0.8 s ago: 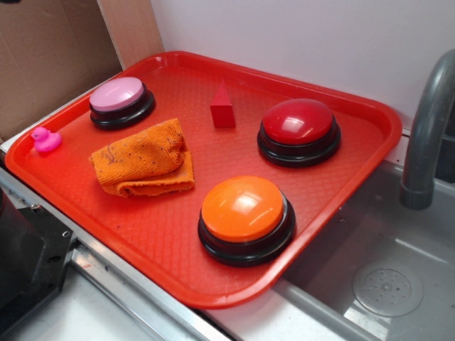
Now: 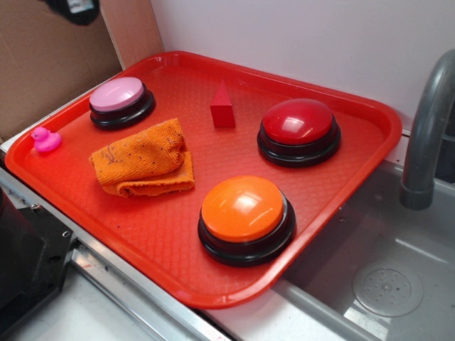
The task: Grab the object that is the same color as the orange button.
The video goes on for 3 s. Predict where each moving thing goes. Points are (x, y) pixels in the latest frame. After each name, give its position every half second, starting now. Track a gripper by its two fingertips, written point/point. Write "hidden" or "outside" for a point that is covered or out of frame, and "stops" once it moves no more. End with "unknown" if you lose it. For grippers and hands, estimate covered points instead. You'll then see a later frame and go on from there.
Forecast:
orange cloth: (143, 158) (143, 158) (143, 158) (143, 159) (140, 162) (119, 152) (74, 112)
robot's right gripper: (54, 6)/(86, 23) (155, 58)/(175, 87) (101, 114)/(114, 144) (107, 133)/(122, 160) (135, 161)/(150, 188) (111, 150)/(121, 162) (18, 61)/(28, 67)

